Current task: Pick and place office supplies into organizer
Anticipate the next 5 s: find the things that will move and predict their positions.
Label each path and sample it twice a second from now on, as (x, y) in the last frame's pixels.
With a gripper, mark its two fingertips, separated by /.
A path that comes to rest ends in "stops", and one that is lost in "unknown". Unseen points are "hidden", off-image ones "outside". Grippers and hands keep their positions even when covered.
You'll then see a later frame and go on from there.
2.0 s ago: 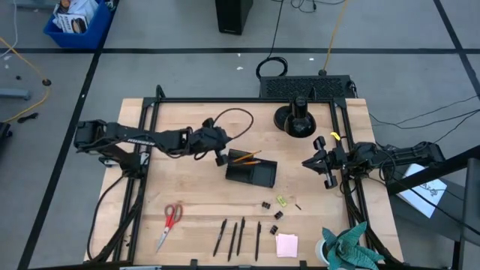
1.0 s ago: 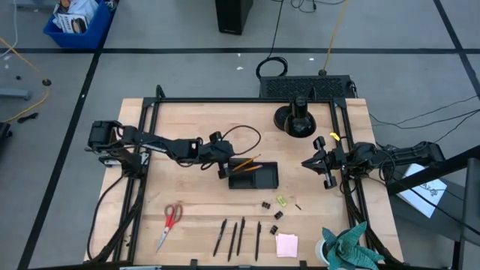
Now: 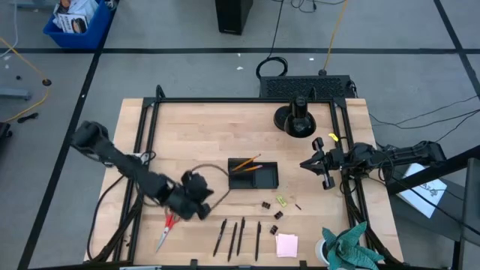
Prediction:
black pen: (221, 237) (221, 237) (221, 237) (221, 237) (221, 237) (221, 237) hidden hidden (237, 200) (247, 182) (253, 164)
robot's left gripper: (214, 192)/(214, 192) (218, 222)/(218, 222) (226, 233)/(226, 233) (223, 223)/(227, 228) (221, 225)/(227, 230) (218, 224)/(224, 229) (223, 226)/(224, 226) (229, 219)/(229, 220) (237, 200)/(238, 200) (261, 175)/(261, 175) (266, 160)/(266, 161)

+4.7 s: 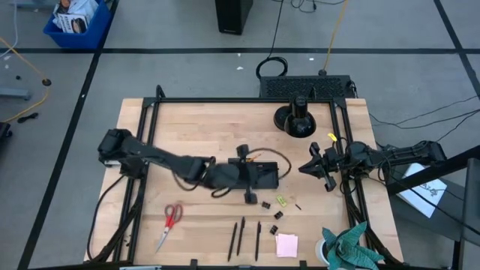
black pen: (255, 170) (251, 161) (248, 156) (245, 160) (244, 163) stops
robot's left gripper: (271, 169)/(271, 170) (260, 155)/(260, 156) (250, 157)/(250, 157) (249, 159)/(249, 160) (250, 162)/(250, 163) (249, 160)/(250, 166) (248, 158)/(250, 165) (236, 201)/(239, 209) (239, 232)/(243, 239) (241, 232)/(244, 236) (230, 224)/(233, 228)

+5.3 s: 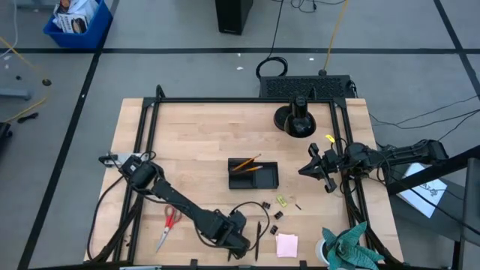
black pen: (233, 241) (232, 241) (230, 241) hidden hidden hidden hidden (249, 160) (242, 160) stops
robot's left gripper: (231, 230)/(236, 238) (229, 224)/(236, 235) (228, 229)/(231, 236) (231, 232)/(231, 233) (240, 211)/(241, 213) (253, 187)/(254, 188) (269, 172)/(269, 173) (253, 158)/(253, 159) (246, 161)/(247, 162) (250, 159)/(250, 160) (252, 160)/(252, 161)

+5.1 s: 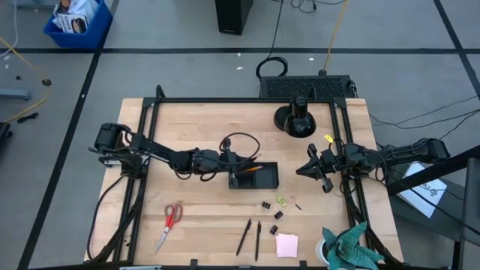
robot's left gripper: (251, 161)/(252, 161) (249, 160)/(249, 161) (251, 161)/(252, 163) (250, 158)/(253, 166) (243, 180)/(245, 186) (247, 222)/(248, 223) (245, 225)/(247, 228) (243, 220)/(249, 229) (240, 224)/(241, 228) (242, 228)/(242, 230) (258, 211)/(258, 211)

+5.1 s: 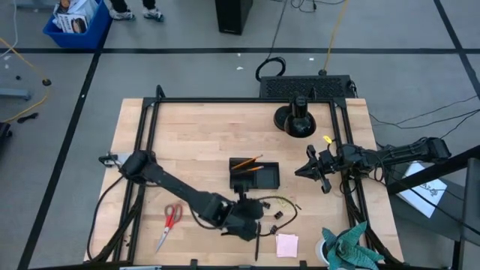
robot's left gripper: (260, 204)/(260, 205) (268, 180)/(268, 180) (274, 172)/(274, 173) (263, 159)/(263, 159) (253, 156)/(253, 156) (250, 157)/(250, 157) (250, 160)/(250, 160) (249, 158)/(250, 162) (241, 149)/(243, 158) (240, 189)/(243, 194) (261, 236)/(261, 236)

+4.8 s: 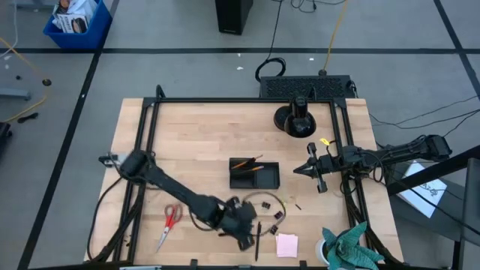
black pen: (258, 241) (257, 240) (255, 240) (248, 239) (243, 240) hidden hidden hidden hidden hidden hidden
robot's left gripper: (253, 222)/(254, 225) (263, 240)/(263, 241) (263, 237)/(263, 237) (248, 237)/(248, 237) (243, 235)/(243, 235) (236, 240)/(236, 240) (230, 238)/(230, 238) (220, 234)/(220, 235) (232, 228)/(232, 229) (225, 238)/(225, 239) (233, 236)/(235, 236)

